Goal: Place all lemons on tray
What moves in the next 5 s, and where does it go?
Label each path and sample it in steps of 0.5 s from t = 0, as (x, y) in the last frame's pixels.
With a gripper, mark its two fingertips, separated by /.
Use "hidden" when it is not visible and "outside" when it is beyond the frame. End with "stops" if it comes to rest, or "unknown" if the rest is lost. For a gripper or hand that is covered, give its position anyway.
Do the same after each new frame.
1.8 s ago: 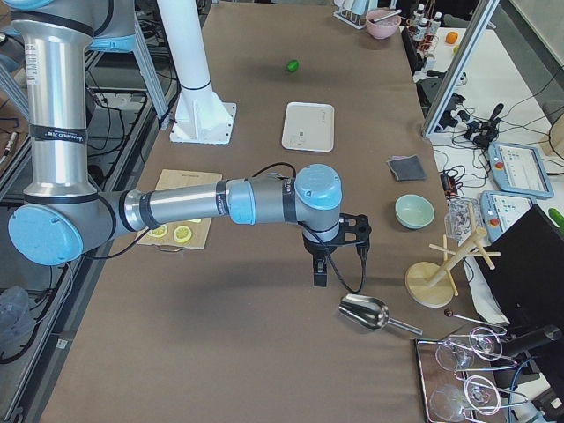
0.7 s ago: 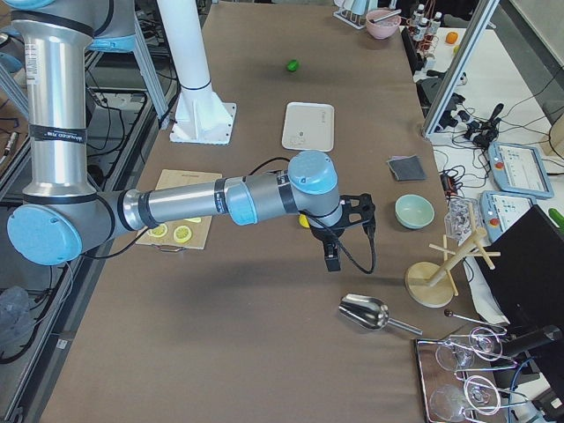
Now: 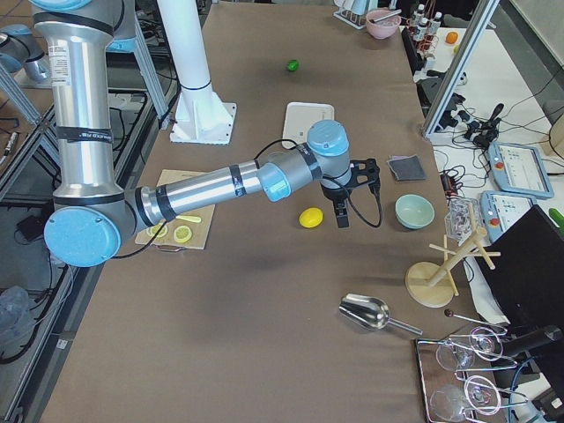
yellow lemon: (311, 218) (311, 218) (311, 218) (311, 218) (311, 217) (312, 215) (313, 213) (320, 164) (315, 144) (310, 127) (310, 135)
robot's left gripper: outside (336, 4)/(330, 8) stops
robot's right gripper: (339, 196)/(344, 222) (327, 187)/(337, 208) (322, 194)/(332, 213) (312, 202)/(321, 220) (306, 206)/(315, 224) (305, 212)/(313, 228) (309, 208)/(315, 220) (319, 160)/(322, 172) (311, 122)/(309, 132) (310, 124)/(307, 134) (310, 130)/(308, 140)

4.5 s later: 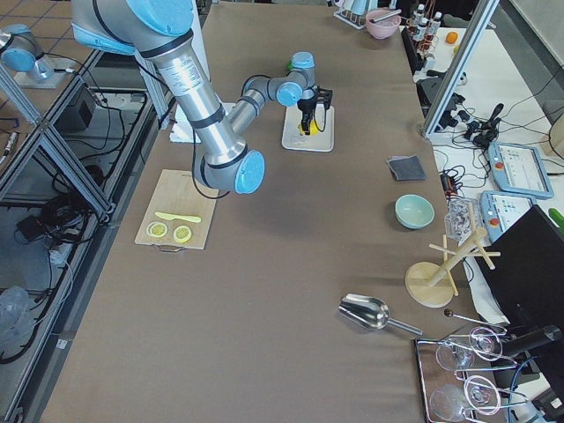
robot's left gripper: (334, 5)/(328, 10) (334, 5)/(327, 10) (330, 10)/(325, 13) (316, 29)/(310, 31) (298, 47)/(295, 50) (290, 54)/(289, 58) (288, 56)/(287, 62) (289, 57)/(289, 64) (291, 60)/(292, 67) (295, 59)/(292, 67) (297, 61)/(295, 69)
robot's right gripper: (310, 124)/(307, 134) (310, 130)/(308, 140) (324, 123)/(322, 138) (331, 130)/(331, 147) (335, 138)/(336, 155) (337, 139)/(338, 156) (338, 140)/(339, 157) stops

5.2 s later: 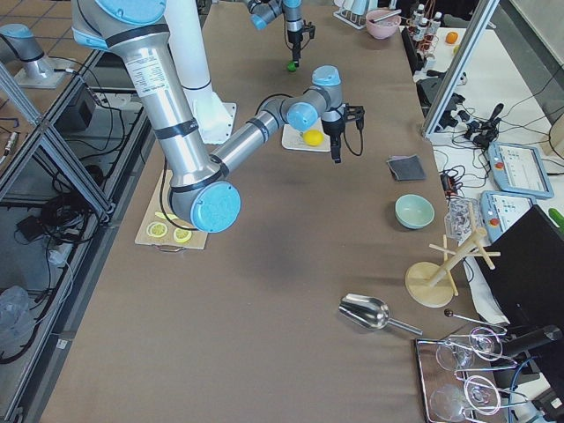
green lemon: (293, 65) (293, 65) (293, 65) (292, 65) (293, 66) (300, 73) (305, 78) hidden hidden hidden hidden
robot's left gripper: (297, 61)/(295, 69) (295, 62)/(293, 70) (294, 63)/(291, 71) (291, 66)/(289, 74) (290, 68)/(288, 74) (293, 71)/(291, 76) (306, 85)/(304, 90) (312, 95)/(310, 100) (306, 103)/(305, 109) (303, 107)/(302, 113) (304, 105)/(302, 113)

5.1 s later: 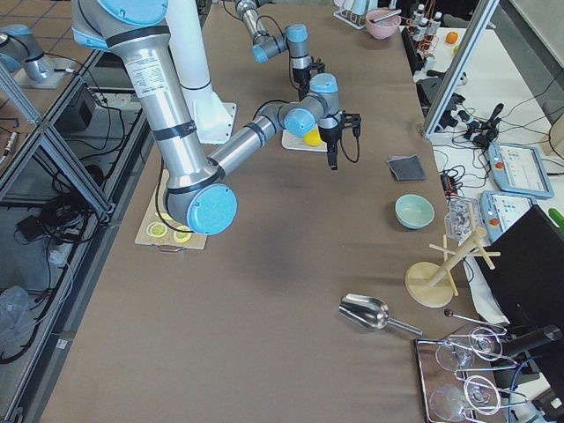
robot's left gripper: (305, 104)/(303, 111) (317, 81)/(316, 89) (330, 45)/(325, 56) (330, 21)/(325, 31) (327, 1)/(325, 9) outside/(315, 5) outside stops
robot's right gripper: (335, 152)/(334, 169) (341, 156)/(342, 174) (336, 206)/(344, 228) (293, 265)/(302, 294) (280, 281)/(287, 312) (280, 277)/(286, 307) stops

